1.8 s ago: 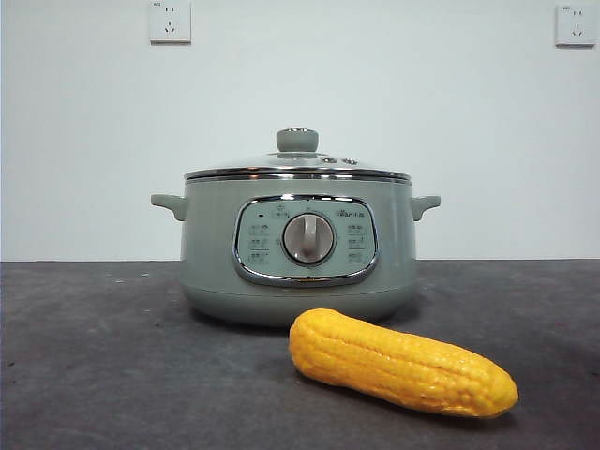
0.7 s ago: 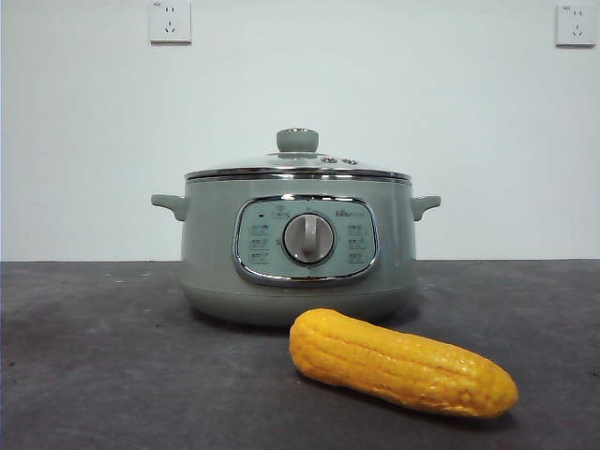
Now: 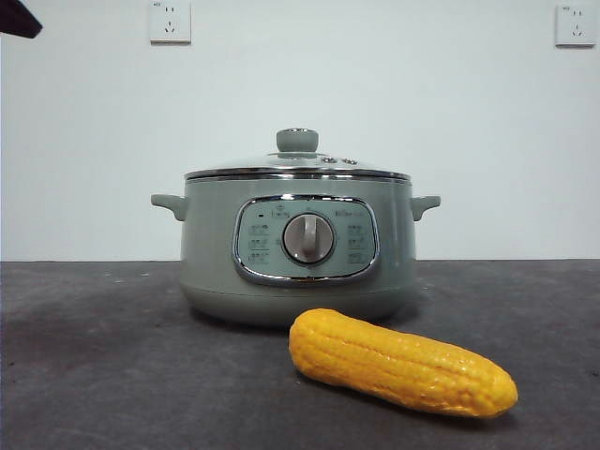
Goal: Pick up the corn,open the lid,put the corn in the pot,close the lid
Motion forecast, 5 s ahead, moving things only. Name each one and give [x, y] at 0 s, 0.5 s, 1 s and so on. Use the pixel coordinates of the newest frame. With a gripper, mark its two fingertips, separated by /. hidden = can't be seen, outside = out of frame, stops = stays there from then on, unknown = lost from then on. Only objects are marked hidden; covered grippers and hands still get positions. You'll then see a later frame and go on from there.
yellow corn cob: [402, 364] [402, 364] [402, 364] [402, 364] [419, 361] [449, 261] [483, 0] hidden hidden hidden hidden
left gripper: [39, 32]/[45, 0] [69, 11]/[75, 0] [79, 3]/[85, 0] [78, 4]/[83, 0] [76, 10]/[82, 0] [94, 16]/[102, 0] [164, 23]/[177, 0] [224, 52]/[246, 13] [246, 89]/[281, 69] [264, 131]/[322, 112] [271, 147]/[327, 137]
right gripper: outside [440, 163]/[519, 212] [388, 243]/[489, 271] [331, 343]/[445, 333] [355, 381]/[442, 352] [397, 391]/[455, 356] outside outside outside outside outside

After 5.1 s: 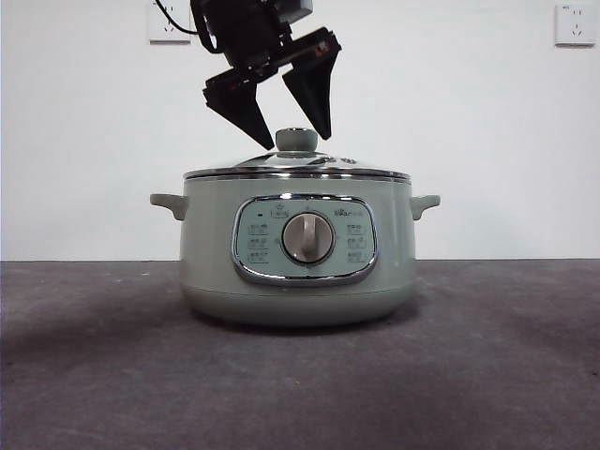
yellow corn cob: hidden hidden hidden hidden [352, 85] [309, 168] hidden hidden hidden hidden hidden
glass pot lid: [297, 160] [297, 160] [299, 160] [295, 112] [206, 95] [127, 97] [112, 99] [119, 98] [141, 99] [208, 96] [267, 99]
left gripper: [271, 149]/[327, 139] [281, 148]/[318, 146] [285, 149]/[317, 147] [279, 90]/[312, 88] [194, 72]/[225, 71] [120, 77]/[151, 77] [106, 79]/[137, 79] [111, 78]/[143, 77] [128, 76]/[162, 74] [192, 68]/[227, 65] [253, 70]/[290, 70]
right gripper: outside outside outside outside [322, 95]/[382, 82] [282, 170]/[325, 162] [261, 226]/[309, 224] [242, 233]/[309, 234] [302, 45]/[346, 51] outside outside

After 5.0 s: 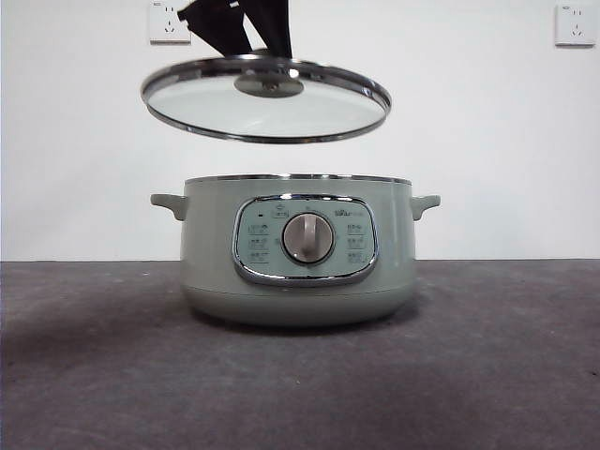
glass pot lid: [266, 98] [282, 145] [295, 158] [301, 160] stops
left gripper: [252, 68]/[290, 68] [268, 119]/[306, 119] [280, 142]/[315, 141] [285, 148]/[319, 145] [287, 148]/[321, 146] [284, 152]/[332, 152] [282, 154]/[339, 156] outside outside outside outside

